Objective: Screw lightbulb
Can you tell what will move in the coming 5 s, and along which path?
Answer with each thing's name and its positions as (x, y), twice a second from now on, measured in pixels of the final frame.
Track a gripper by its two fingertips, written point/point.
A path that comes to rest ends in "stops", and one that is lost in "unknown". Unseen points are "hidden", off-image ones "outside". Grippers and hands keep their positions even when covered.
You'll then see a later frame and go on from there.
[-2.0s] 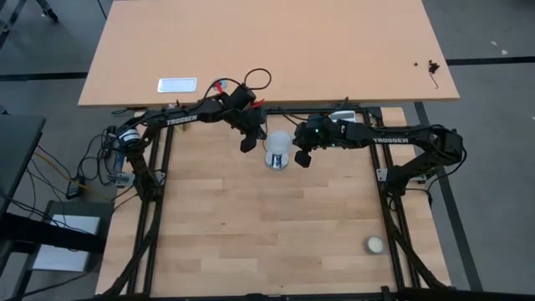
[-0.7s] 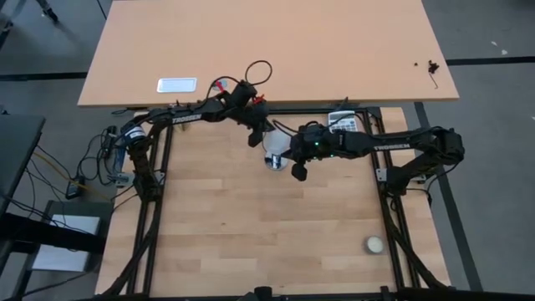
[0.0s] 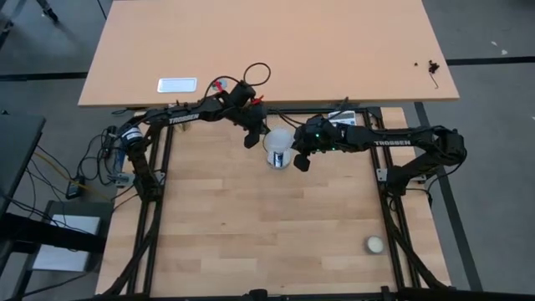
robot's left gripper: (271, 134)/(271, 134) (268, 135)/(268, 135) (266, 127)/(266, 127) (277, 123)/(277, 123) (276, 128)/(276, 128) (273, 131)/(273, 131) (269, 135)/(269, 135) (269, 128)/(269, 128) (277, 127)/(277, 127) (273, 138)/(273, 138) (276, 137)/(276, 137)
robot's right gripper: (289, 146)/(289, 145) (292, 138)/(292, 138) (292, 138)/(293, 137) (284, 159)/(284, 159) (285, 151)/(285, 150) (289, 146)/(289, 145) (293, 135)/(293, 135) (298, 128)/(299, 127) (292, 152)/(292, 151) (300, 147)/(300, 147) (295, 141)/(295, 140)

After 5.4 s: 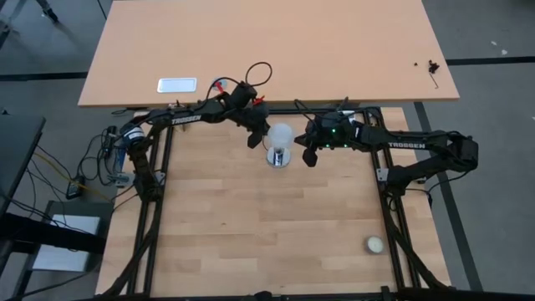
white lightbulb: (281, 136) (283, 182) (314, 204) (333, 213) (351, 223) (362, 227) stops
robot's left gripper: (276, 135)/(276, 135) (275, 147)/(275, 147) (272, 163)/(272, 163) (272, 177)/(272, 177) (278, 178)/(278, 178) (282, 172)/(282, 172) (284, 170)/(284, 170) (285, 169)/(285, 169) (286, 169)/(286, 169) (290, 163)/(290, 163) (271, 150)/(271, 150)
robot's right gripper: (294, 139)/(294, 139) (291, 147)/(291, 147) (293, 168)/(293, 168) (306, 188)/(306, 184) (315, 193)/(315, 192) (317, 189)/(317, 189) (326, 178)/(326, 178) (338, 174)/(338, 174) (335, 178)/(335, 178) stops

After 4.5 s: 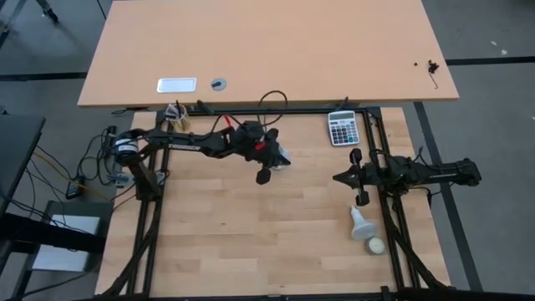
robot's left gripper: (290, 163)/(290, 163) (271, 150)/(271, 150) (239, 145)/(239, 145) (222, 151)/(222, 151) (210, 162)/(210, 162) (209, 184)/(209, 184) (210, 181)/(210, 181) (210, 178)/(210, 178) (213, 170)/(213, 170) stops
robot's right gripper: (333, 178)/(333, 177) (333, 178)/(333, 177) (333, 178)/(332, 177) (333, 178)/(332, 177) (333, 178)/(332, 177) (333, 178)/(332, 177) (333, 178)/(333, 176) (333, 163)/(333, 162) stops

